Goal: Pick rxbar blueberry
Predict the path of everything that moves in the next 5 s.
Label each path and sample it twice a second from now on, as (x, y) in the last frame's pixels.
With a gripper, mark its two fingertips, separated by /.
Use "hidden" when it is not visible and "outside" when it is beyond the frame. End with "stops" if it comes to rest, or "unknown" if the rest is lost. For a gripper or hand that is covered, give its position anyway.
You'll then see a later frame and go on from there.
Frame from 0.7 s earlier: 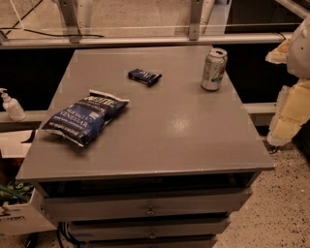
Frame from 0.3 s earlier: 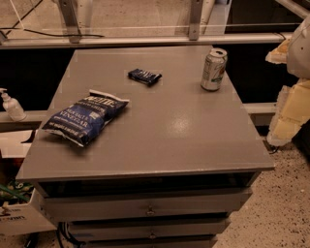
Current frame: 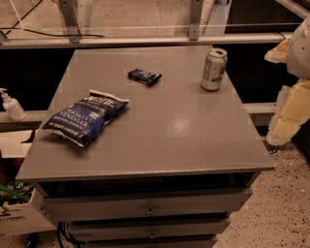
robot gripper: (273, 141)/(266, 58) (251, 143)/(248, 67) (216, 139)/(221, 74) (189, 134)/(200, 76) (185, 133)/(197, 76) (173, 127)/(188, 75) (162, 117)/(182, 71) (155, 104)/(181, 66) (147, 97)/(177, 65) (141, 93)/(171, 66) (136, 91)/(165, 67)

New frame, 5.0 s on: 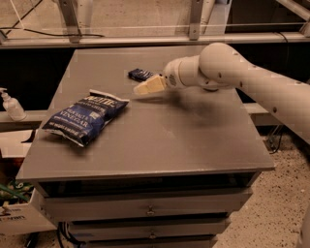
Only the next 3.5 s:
small dark blue snack bar: (144, 77) (143, 77) (142, 77) (141, 77) (143, 77) (144, 74) (145, 71) (146, 69)
robot gripper: (136, 91)/(165, 67) (136, 88)/(159, 70) (136, 85)/(152, 72) (138, 83)/(149, 73) (141, 79)/(150, 71) (143, 76)/(152, 68) (146, 73)/(154, 65) (147, 71)/(155, 62)

